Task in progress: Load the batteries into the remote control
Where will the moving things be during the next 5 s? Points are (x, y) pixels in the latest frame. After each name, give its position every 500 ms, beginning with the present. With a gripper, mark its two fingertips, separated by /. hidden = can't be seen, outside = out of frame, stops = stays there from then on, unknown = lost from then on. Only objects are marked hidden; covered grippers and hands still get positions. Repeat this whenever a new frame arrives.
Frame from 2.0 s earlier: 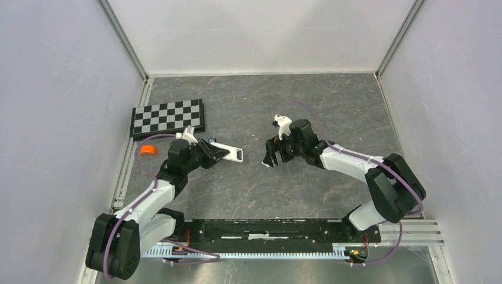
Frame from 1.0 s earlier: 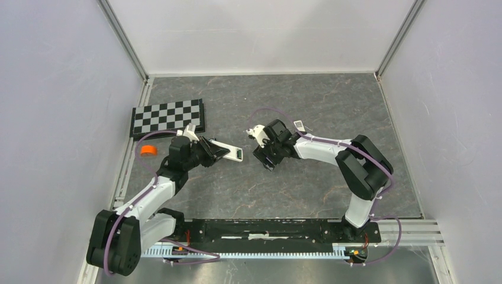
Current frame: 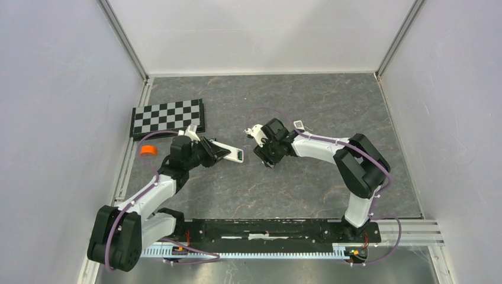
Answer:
white remote control: (227, 152) (236, 155) (242, 158) (243, 159) (244, 161) (244, 161) (243, 158) (243, 156) (243, 150) (242, 151) (244, 159)
small white battery cover: (267, 162) (265, 167) (256, 168) (255, 168) (255, 168) (255, 167) (254, 165) (256, 163) (279, 171) (297, 176) (299, 177)
robot's left gripper: (228, 153)/(229, 151) (238, 155)/(240, 153) (242, 158)/(243, 157) (243, 158)/(244, 158) (244, 161)/(245, 161) (243, 163)/(245, 162) (243, 159)/(244, 158) (243, 157)/(244, 156) (244, 151)/(245, 149) (243, 150)/(244, 149) (245, 160)/(247, 159)
robot's right gripper: (267, 164)/(273, 157) (263, 171)/(268, 162) (256, 171)/(260, 162) (255, 171)/(258, 161) (255, 171)/(258, 163) (255, 171)/(257, 165) (255, 166)/(260, 160) (256, 164)/(262, 156) (253, 153)/(263, 145) (257, 151)/(271, 144) (295, 167)/(307, 165)

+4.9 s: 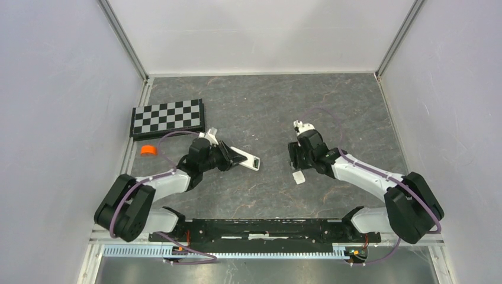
white remote control: (244, 158) (242, 162) (238, 167) stops
small white battery cover: (299, 177) (299, 177) (299, 177) (297, 177) (279, 162) (273, 155) (269, 149) (268, 123) (270, 113) stops
robot's left gripper: (244, 159)/(246, 158) (242, 163)/(244, 161) (229, 171)/(238, 160) (216, 169)/(228, 157) (234, 151)/(245, 146) (263, 151)/(270, 149) (270, 149)/(270, 149) (266, 123)/(266, 123) (270, 111)/(270, 111) stops
robot's right gripper: (291, 163)/(304, 160) (302, 173)/(310, 171) (300, 173)/(305, 172) (300, 173)/(300, 173) (282, 160)/(282, 160) (272, 144)/(272, 144) (268, 141)/(275, 140) (273, 120)/(279, 127) (275, 108)/(276, 114) stops

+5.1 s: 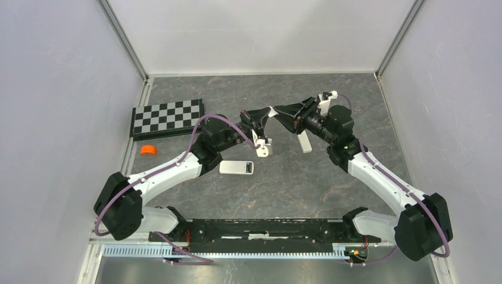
small white battery cover: (272, 111) (271, 108) (271, 106) (274, 102) (275, 102) (277, 101) (271, 109) (269, 117) (269, 125) (261, 146) (251, 164)
robot's left gripper: (271, 110)/(271, 110) (271, 103)/(273, 112) (254, 98)/(271, 119) (262, 109)/(270, 105) (274, 108)/(275, 106) (276, 105)/(276, 105) (269, 113)/(269, 113) (266, 126)/(266, 126) (265, 128)/(266, 127) (239, 139)/(248, 129) (210, 172)/(221, 164)
robot's right gripper: (275, 107)/(275, 113) (275, 107)/(275, 107) (276, 106)/(276, 106) (280, 102)/(280, 102) (279, 104)/(279, 104) (280, 105)/(280, 105) (278, 110)/(279, 115) (272, 122)/(272, 121) (272, 123)/(272, 123) (264, 144)/(264, 144) (252, 164)/(252, 164)

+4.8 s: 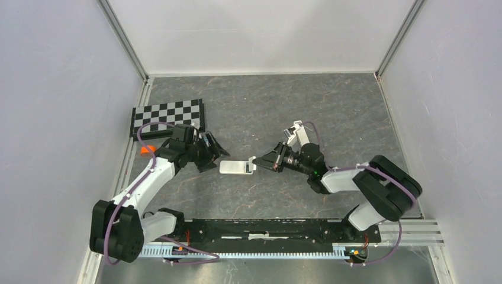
robot's left gripper: (217, 165)/(229, 155) (208, 174)/(219, 167) (208, 175)/(219, 168) (208, 175)/(218, 168) (208, 175)/(219, 169) (211, 175)/(221, 169) stops

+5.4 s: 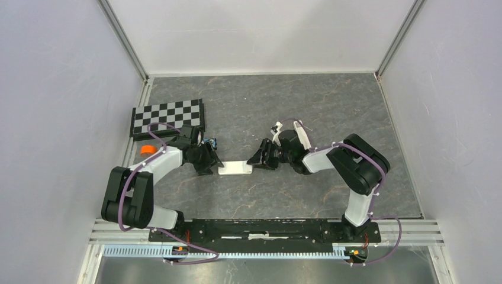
robot's left gripper: (213, 172)/(223, 165) (213, 172)/(223, 166) (217, 171)/(223, 167) (220, 171)/(224, 168) (220, 171)/(224, 168) (220, 170)/(224, 168) (222, 170)/(225, 168) (222, 171)/(226, 168) (222, 171)/(227, 169) (223, 172)/(227, 169) (214, 159)/(229, 152)
robot's right gripper: (248, 163)/(254, 165) (251, 164)/(253, 164) (250, 165)/(252, 165) (249, 165)/(250, 165) (249, 164)/(250, 165) (250, 166)/(252, 167) (251, 171)/(257, 171) (253, 164)/(258, 163) (254, 164)/(254, 164) (253, 163)/(253, 163) (260, 152)/(266, 152)

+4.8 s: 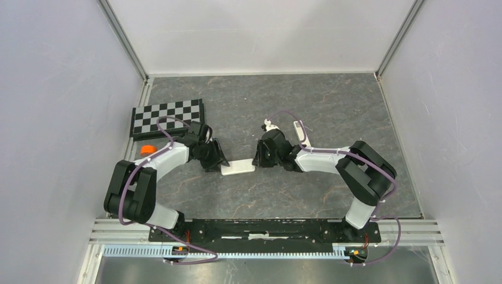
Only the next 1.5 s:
robot's left gripper: (220, 169)/(229, 164) (203, 148)/(222, 140) (162, 125)/(185, 121) (145, 133)/(170, 128)
robot's right gripper: (254, 162)/(257, 161) (289, 125)/(300, 125) (348, 112)/(375, 119) (386, 115)/(413, 130)

